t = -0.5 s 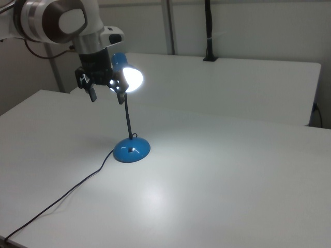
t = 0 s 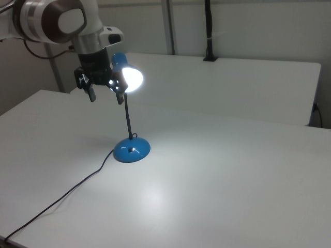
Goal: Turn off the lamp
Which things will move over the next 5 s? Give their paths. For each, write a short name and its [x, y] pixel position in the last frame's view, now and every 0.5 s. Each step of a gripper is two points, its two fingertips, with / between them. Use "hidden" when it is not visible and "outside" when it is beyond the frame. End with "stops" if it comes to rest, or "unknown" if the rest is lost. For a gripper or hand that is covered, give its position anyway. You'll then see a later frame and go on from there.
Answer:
gripper: [121, 103]/[96, 101] [121, 103]/[96, 101] [126, 110]/[97, 115] [123, 131]/[108, 133] [124, 139]/[124, 139] [135, 144]/[134, 144] [131, 146]/[131, 146] [131, 149]/[131, 149] [132, 151]/[132, 151] [131, 153]/[131, 153] [127, 169]/[127, 169]

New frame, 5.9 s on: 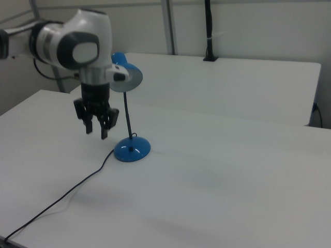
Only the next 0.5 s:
gripper: [104, 138]/[91, 133] [107, 109]/[83, 104]

